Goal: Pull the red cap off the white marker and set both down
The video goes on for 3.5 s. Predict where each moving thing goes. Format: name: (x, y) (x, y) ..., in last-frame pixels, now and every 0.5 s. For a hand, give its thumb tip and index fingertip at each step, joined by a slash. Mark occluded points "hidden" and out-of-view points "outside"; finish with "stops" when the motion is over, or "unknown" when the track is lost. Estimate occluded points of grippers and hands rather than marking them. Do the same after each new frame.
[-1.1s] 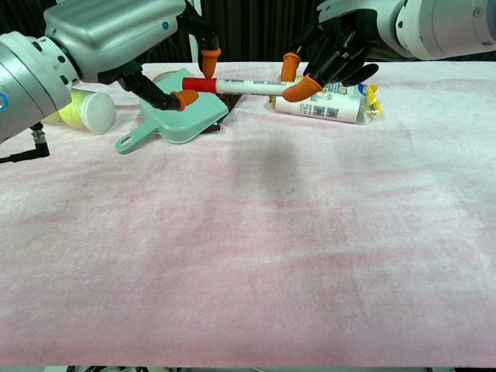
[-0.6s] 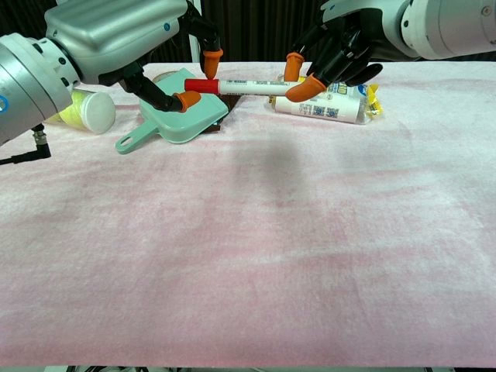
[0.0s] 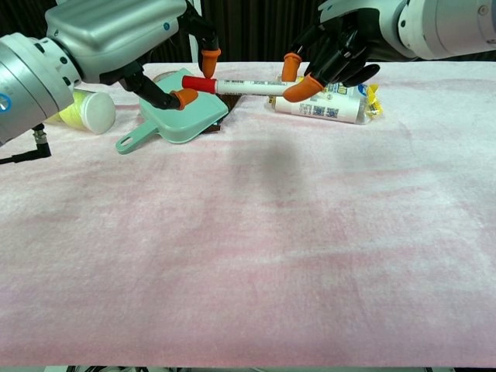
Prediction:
red marker cap: (199, 84) (188, 76) (116, 66) (57, 125) (67, 174) stops
white marker with red tip: (253, 88) (261, 84) (295, 91) (311, 126) (309, 140) (316, 149) (321, 188) (321, 184)
left robot hand: (197, 94)/(208, 77) (185, 84)/(194, 70) (114, 74)/(122, 59) (50, 130)/(60, 108) (32, 159)/(57, 97) (23, 122)/(45, 38) outside outside
right robot hand: (284, 95)/(288, 82) (293, 93)/(296, 79) (326, 100)/(329, 87) (341, 136)/(344, 124) (334, 150)/(338, 138) (339, 154)/(342, 143) (343, 173)/(336, 159) (385, 137)/(380, 98)

